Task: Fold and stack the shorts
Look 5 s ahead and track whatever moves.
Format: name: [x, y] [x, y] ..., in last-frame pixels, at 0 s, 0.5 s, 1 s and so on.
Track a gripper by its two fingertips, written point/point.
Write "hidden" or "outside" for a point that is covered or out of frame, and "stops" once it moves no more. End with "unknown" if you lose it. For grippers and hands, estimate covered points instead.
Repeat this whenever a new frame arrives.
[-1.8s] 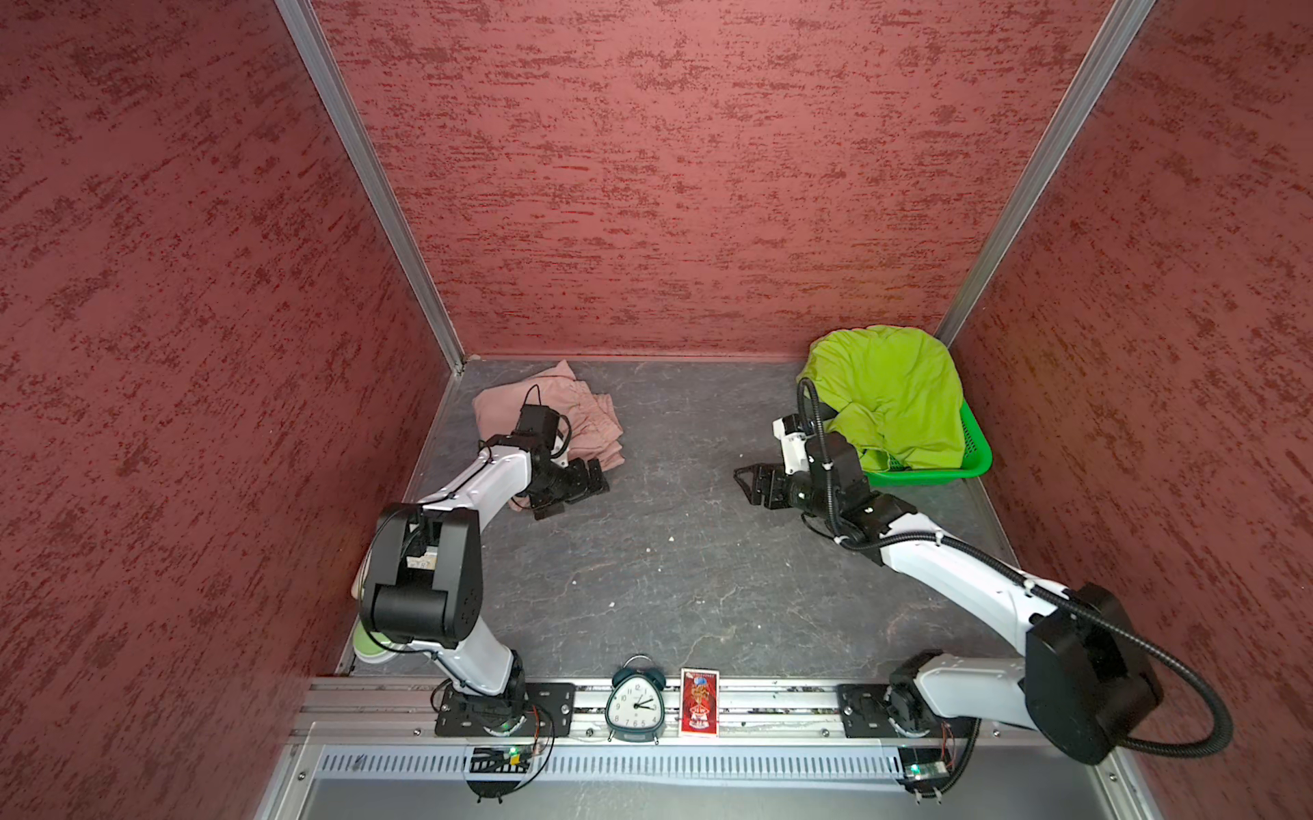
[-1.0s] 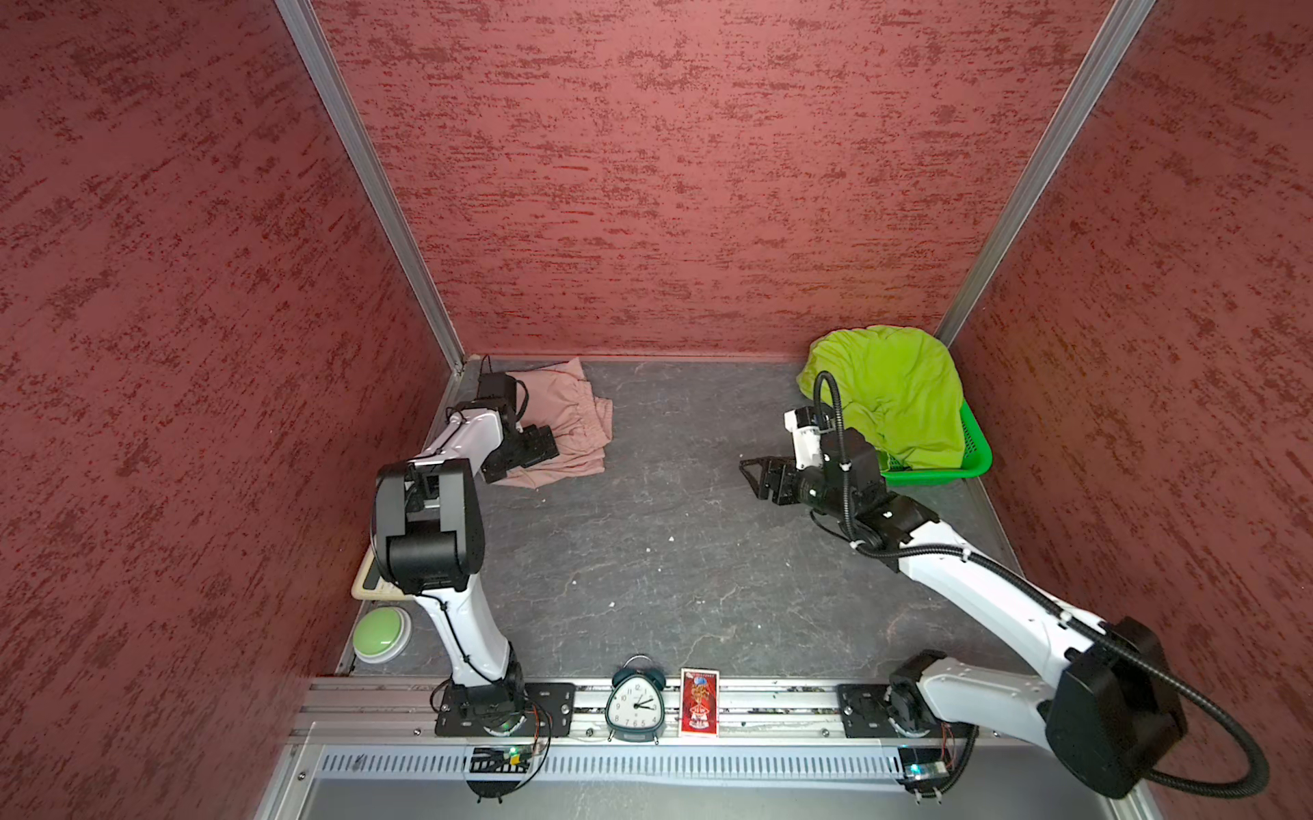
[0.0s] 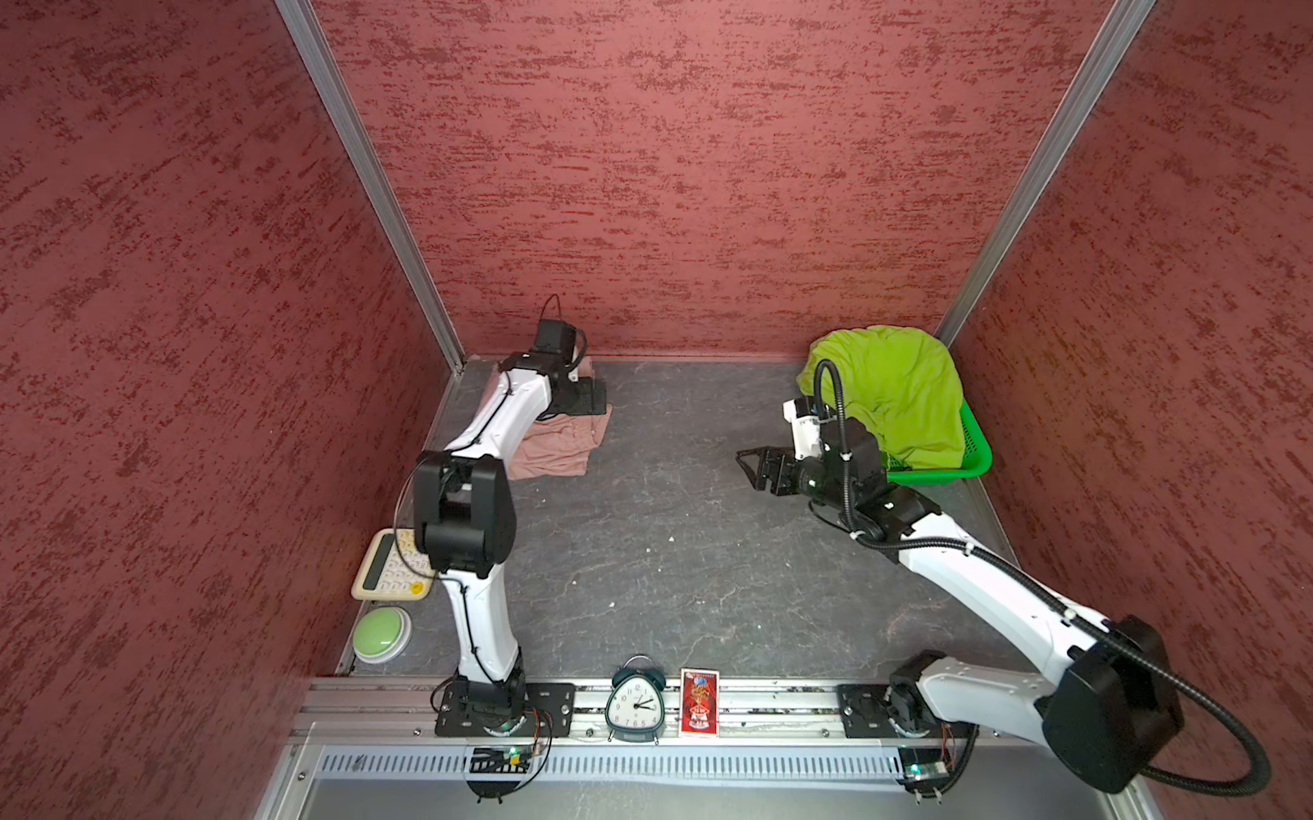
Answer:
pink shorts: [546, 416] [525, 412] [501, 412] stops
lime green shorts: [888, 396] [888, 396] [882, 398] [879, 398] [878, 398] [871, 402] [858, 392] [840, 369] [762, 461] [731, 504] [734, 502]
robot's left gripper: [552, 407]/[598, 404] [538, 436]/[582, 440] [522, 426]/[566, 425] [545, 402]/[592, 394] [555, 449]/[599, 438] [552, 451]/[597, 440] [549, 448]/[596, 441] [547, 441]/[598, 441] [526, 458]/[580, 454] [559, 489]/[609, 485] [592, 525]/[639, 522]
robot's right gripper: [738, 455]/[772, 454] [755, 447]/[793, 449] [820, 399]/[865, 411] [875, 383]/[917, 400] [866, 405]/[890, 415] [881, 401]/[882, 402] [892, 321]/[893, 321] [877, 237]/[878, 237] [752, 354]/[752, 354] [731, 414]/[757, 415] [796, 479]/[838, 486]

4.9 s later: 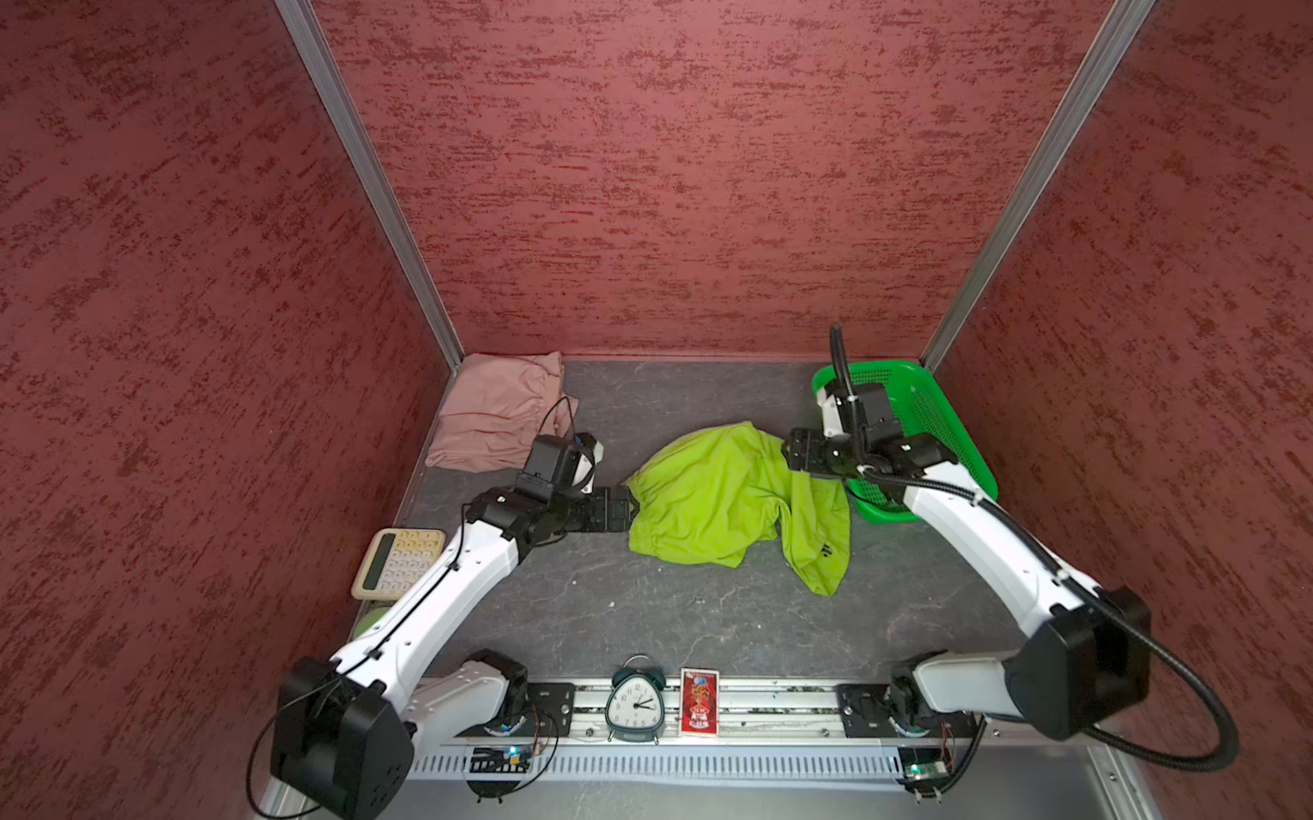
lime green shorts: [734, 502] [734, 502] [734, 502] [738, 502] [724, 508] [706, 511] [693, 510] stops
robot's left gripper: [590, 509]/[638, 508] [610, 543]/[653, 539] [620, 550]/[662, 549] [628, 544]/[665, 544] [655, 511]/[657, 511] [625, 471]/[627, 471] [575, 474]/[620, 462] [540, 538]/[587, 517] [560, 563]/[597, 534] [568, 554]/[596, 532] [579, 502]/[581, 501]
robot's right gripper: [783, 448]/[823, 452] [847, 521]/[891, 540] [852, 494]/[893, 515] [846, 460]/[883, 480] [803, 481]/[841, 493] [769, 511]/[792, 511] [764, 508]/[794, 510] [785, 548]/[817, 557] [767, 556]/[794, 562] [772, 551]/[775, 552] [778, 520]/[778, 520]

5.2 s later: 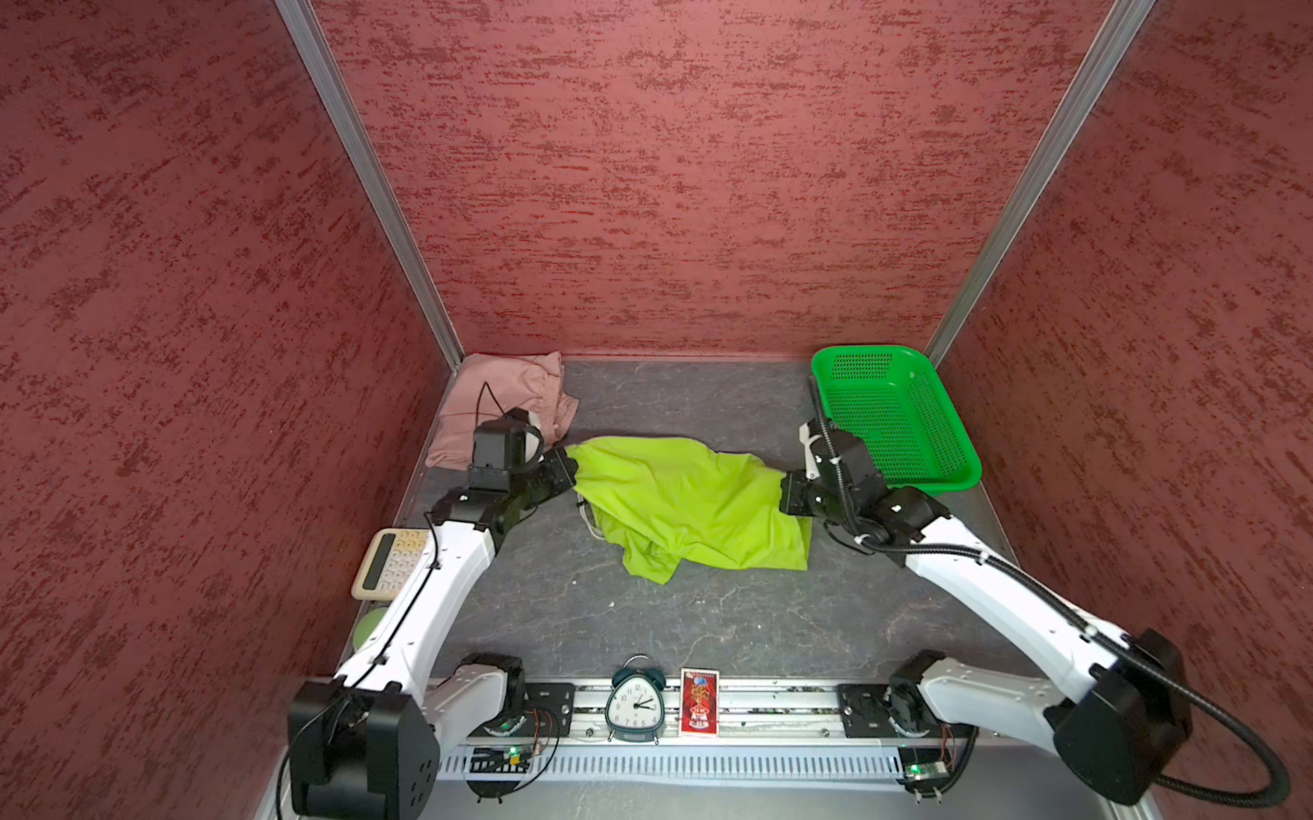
lime green shorts: [687, 504] [680, 475] [708, 452] [703, 477] [676, 495] [671, 498] [669, 498] [640, 496] [633, 500] stops
robot's left gripper: [574, 466]/[575, 465] [528, 394]/[530, 393] [517, 375]/[519, 375] [543, 436]/[545, 436] [556, 460]/[557, 459] [556, 461]/[557, 460] [553, 461]/[554, 460] [541, 437]/[543, 436] [543, 446]/[545, 446] stops
robot's right gripper: [783, 484]/[783, 484] [836, 393]/[836, 393] [884, 334]/[884, 334] [839, 364]/[840, 364] [757, 423]/[785, 426] [760, 489]/[789, 491] [757, 499]/[758, 499] [785, 439]/[794, 439] [744, 498]/[772, 494] [743, 509]/[764, 505] [744, 513]/[745, 513]

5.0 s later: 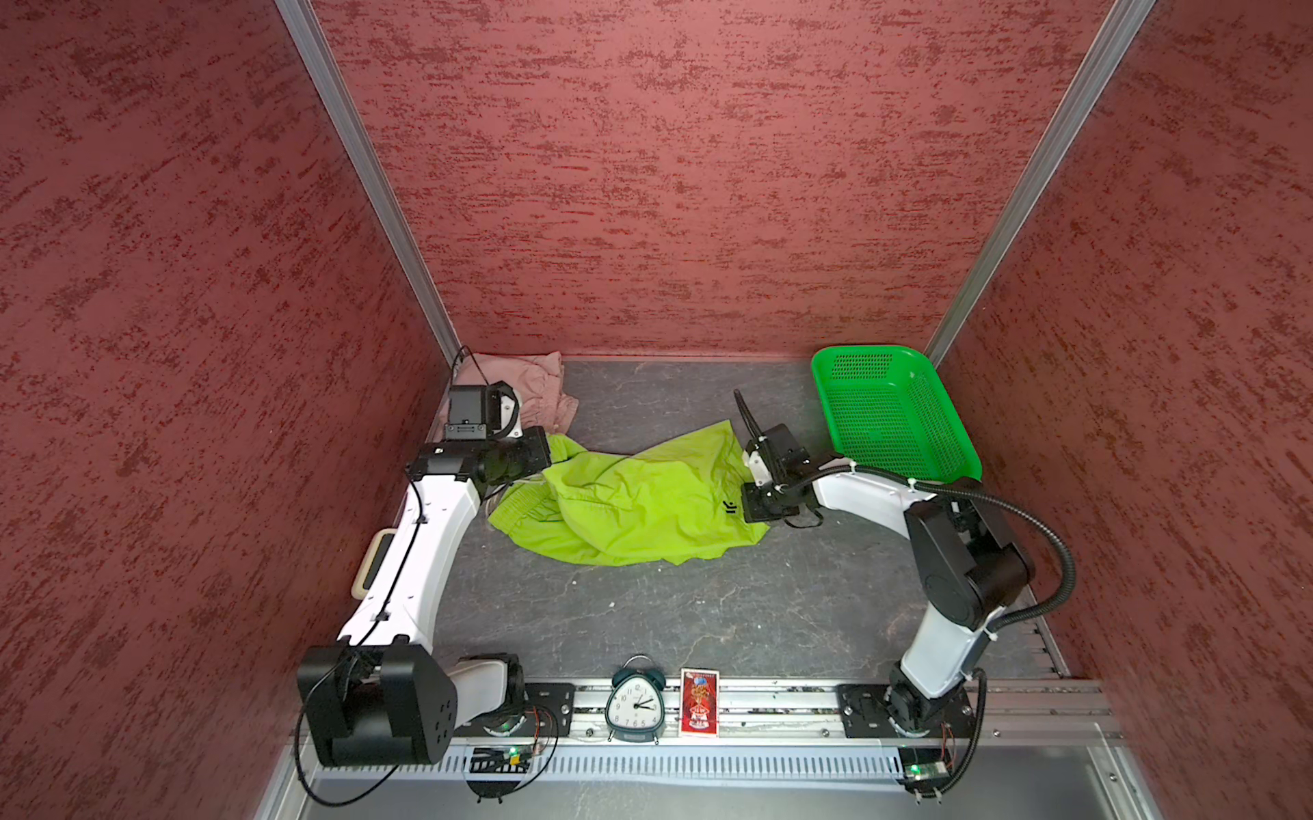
lime green shorts: [630, 500] [628, 498] [656, 481] [685, 463] [675, 479] [670, 488] [669, 490] [669, 490] [671, 490] [676, 492] [681, 501]
robot's left gripper: [545, 452]/[546, 451] [541, 441]/[542, 441] [572, 393]/[574, 393] [540, 395]/[542, 395] [565, 403]/[567, 403] [528, 394]/[570, 378] [525, 516]/[568, 490] [532, 542]/[568, 509] [546, 523]/[560, 510] [556, 523]/[557, 521] [543, 553]/[578, 516]
robot's right gripper: [744, 513]/[745, 513] [760, 471]/[761, 471] [854, 356]/[855, 356] [853, 304]/[854, 304] [773, 353]/[773, 353] [758, 346]/[791, 349] [777, 529]/[815, 535] [774, 583]/[811, 597] [780, 584]/[789, 587] [799, 569]/[799, 569] [807, 550]/[837, 560]

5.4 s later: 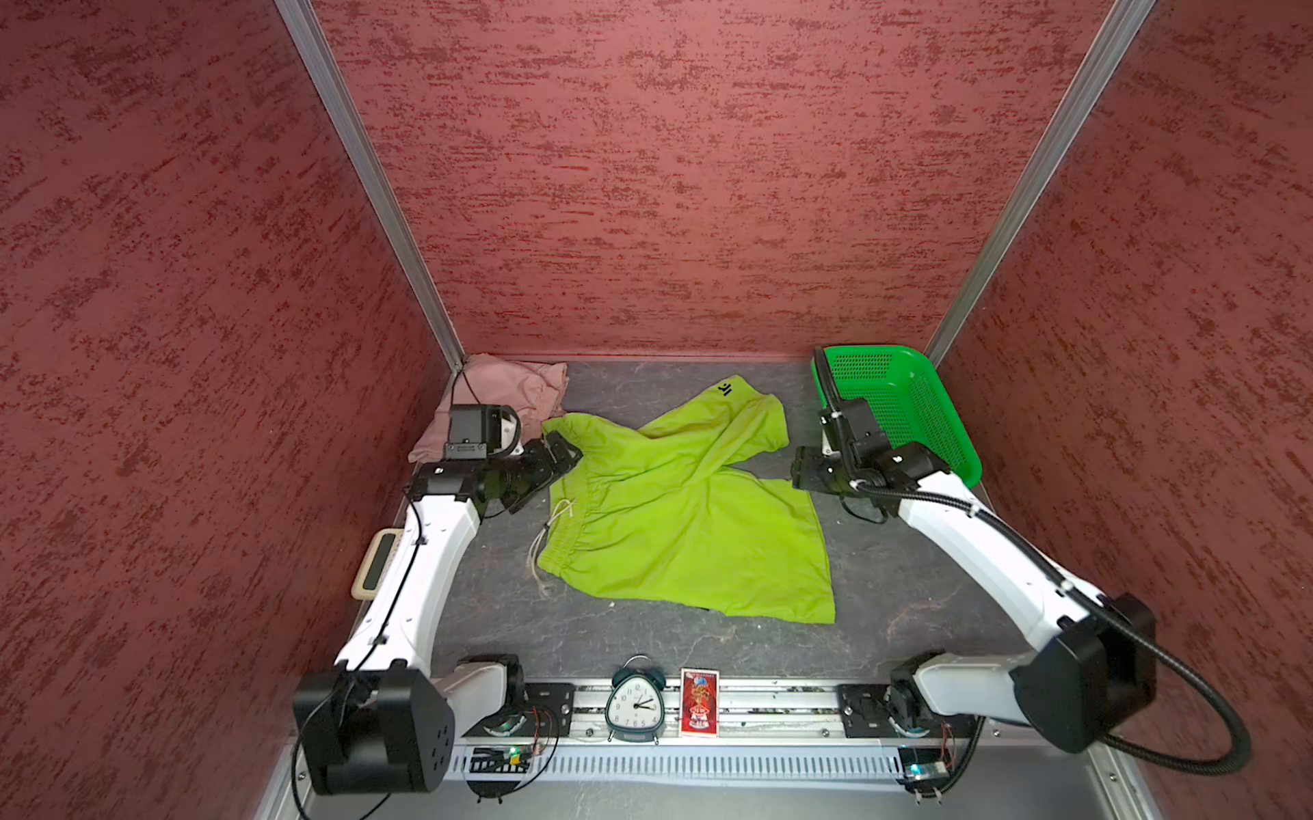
robot's left gripper: [542, 484]/[580, 454] [540, 465]/[574, 442] [555, 458]/[586, 438] [560, 457]/[584, 443] [567, 444]/[568, 443] [554, 449]/[575, 437] [554, 453]/[580, 438] [557, 455]/[583, 440] [572, 450]/[572, 449] [561, 442]/[562, 441] [553, 451]/[578, 435]
robot's right gripper: [793, 469]/[828, 474] [753, 366]/[786, 367] [738, 382]/[766, 383] [742, 389]/[745, 389] [759, 355]/[759, 355] [753, 364]/[785, 363] [746, 388]/[776, 386] [747, 389]/[761, 389] [746, 371]/[746, 371] [752, 325]/[774, 323] [735, 379]/[762, 376]

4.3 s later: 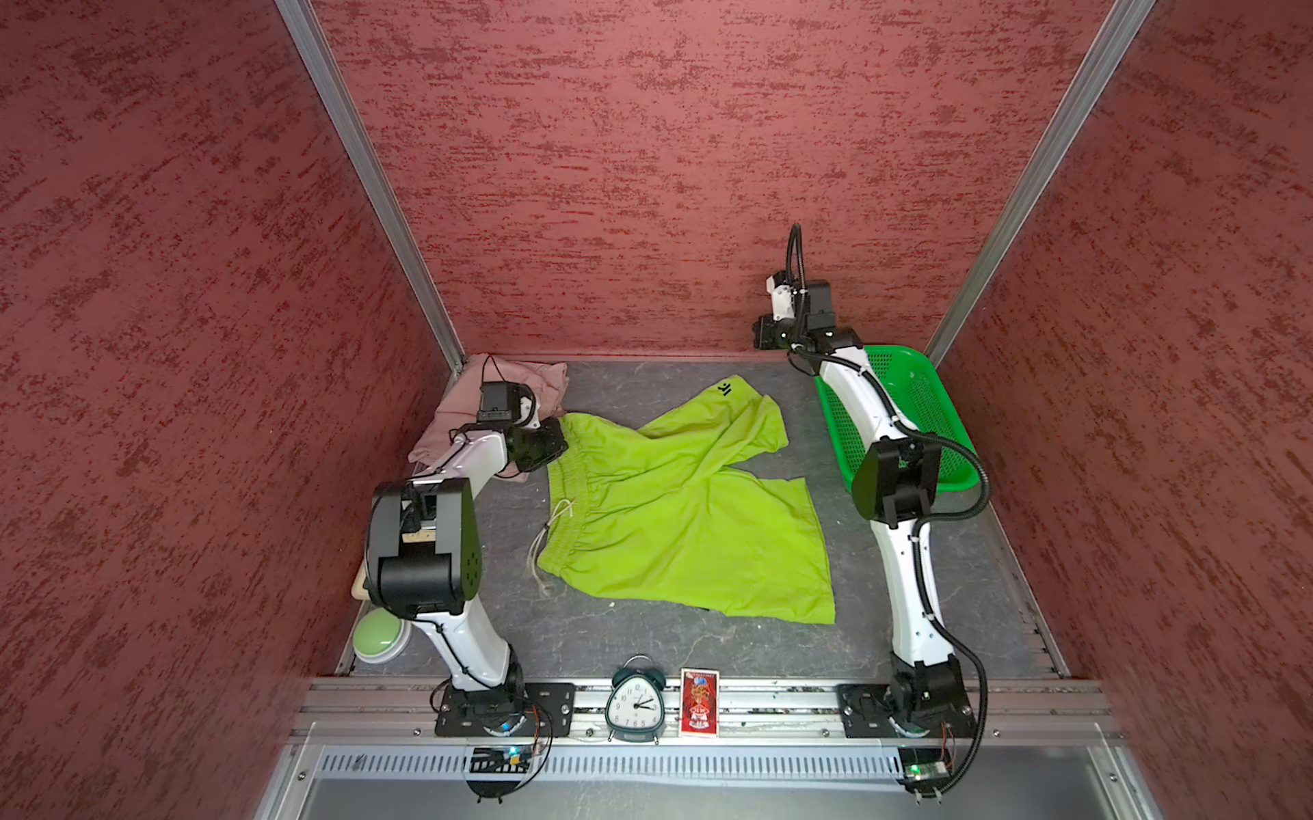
lime green shorts: [685, 508] [685, 508] [685, 508] [685, 508] [693, 485] [704, 457] stops
robot's left gripper: [566, 446]/[566, 446] [553, 448]/[576, 434] [555, 451]/[579, 436] [569, 447]/[573, 445] [565, 439]/[566, 438] [555, 437]/[566, 431] [577, 477]/[619, 462] [574, 571]/[608, 538] [585, 562]/[612, 526] [590, 556]/[615, 524] [605, 539]/[605, 539]
robot's right gripper: [759, 325]/[759, 325] [739, 360]/[766, 357] [734, 385]/[758, 381] [734, 374]/[734, 373] [753, 318]/[754, 318] [748, 320]/[758, 319] [746, 359]/[783, 358] [803, 497]/[844, 511] [819, 545]/[857, 572] [824, 540]/[852, 565] [842, 548]/[843, 549]

